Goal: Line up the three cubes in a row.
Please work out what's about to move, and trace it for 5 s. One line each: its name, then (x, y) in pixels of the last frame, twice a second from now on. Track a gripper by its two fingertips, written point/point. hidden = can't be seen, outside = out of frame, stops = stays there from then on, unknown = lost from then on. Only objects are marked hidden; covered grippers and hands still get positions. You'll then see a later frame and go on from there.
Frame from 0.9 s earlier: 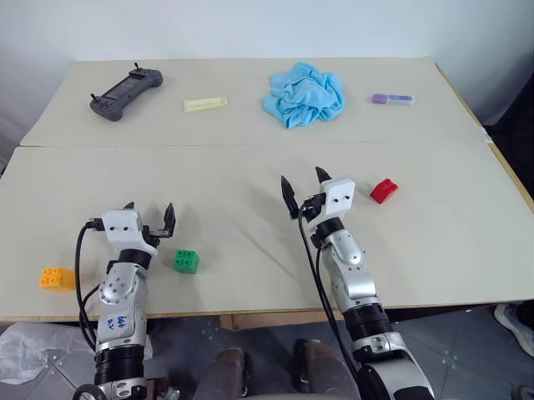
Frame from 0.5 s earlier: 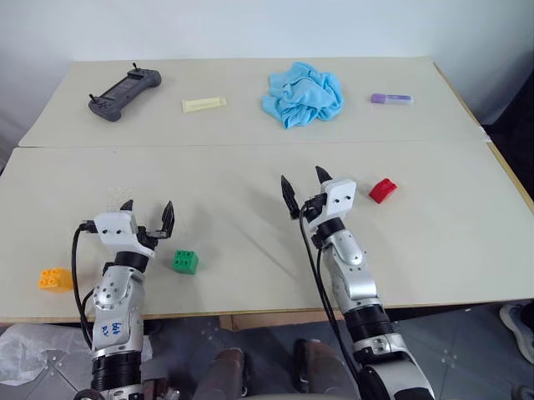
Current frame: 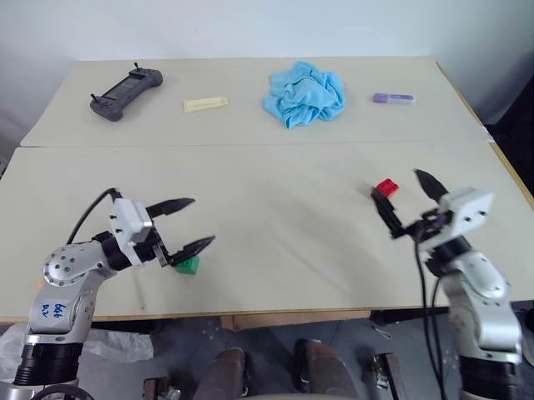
red toy cube: (384, 191) (384, 191) (384, 191) (384, 193) (365, 190) (306, 233) stops
green toy cube: (186, 262) (186, 262) (186, 262) (186, 262) (186, 262) (186, 262) (186, 262) (186, 262) (189, 261) (191, 260) (196, 267)
left gripper: (195, 200)/(215, 237) (229, 205)/(245, 244) (222, 202)/(241, 240) (219, 199)/(239, 237) (219, 200)/(238, 238) (211, 208)/(230, 244) (176, 203)/(203, 234) (119, 221)/(157, 242) (141, 234)/(172, 250) (163, 248)/(188, 258) (184, 263)/(200, 273)
right gripper: (372, 188)/(415, 169) (387, 188)/(421, 170) (369, 191)/(396, 176) (370, 188)/(383, 179) (352, 187)/(361, 174) (295, 242)/(291, 224) (296, 237)/(291, 204) (296, 252)/(290, 205) (299, 264)/(292, 215) (302, 276)/(295, 226) (305, 284)/(297, 233)

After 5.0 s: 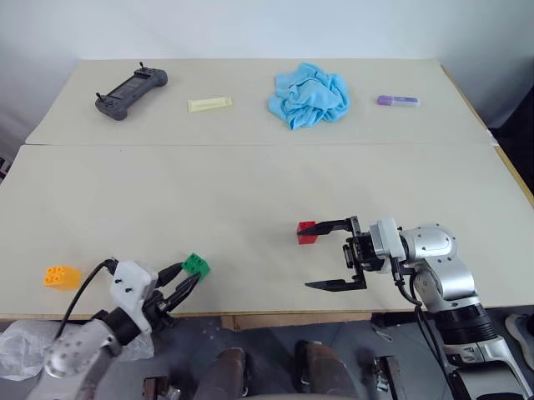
green toy cube: (196, 267) (223, 252) (250, 238) (260, 232) (256, 233) stops
orange toy cube: (59, 278) (59, 278) (59, 278) (59, 278) (59, 278) (59, 278) (59, 278) (59, 278) (99, 263) (198, 223) (201, 226)
left gripper: (184, 263)/(200, 273) (215, 245)/(225, 259) (246, 227)/(249, 244) (255, 213)/(255, 241) (155, 180)/(178, 211) (30, 225)/(76, 238) (0, 315)/(45, 313) (33, 295)/(72, 290) (89, 266)/(114, 266) (194, 217)/(204, 236) (193, 212)/(200, 236)
right gripper: (305, 284)/(297, 233) (319, 274)/(319, 227) (334, 265)/(341, 221) (335, 261)/(344, 217) (313, 263)/(318, 216) (291, 268)/(292, 217) (284, 272)/(282, 217) (282, 270)/(281, 216) (288, 264)/(291, 213) (309, 256)/(315, 209) (312, 261)/(319, 214)

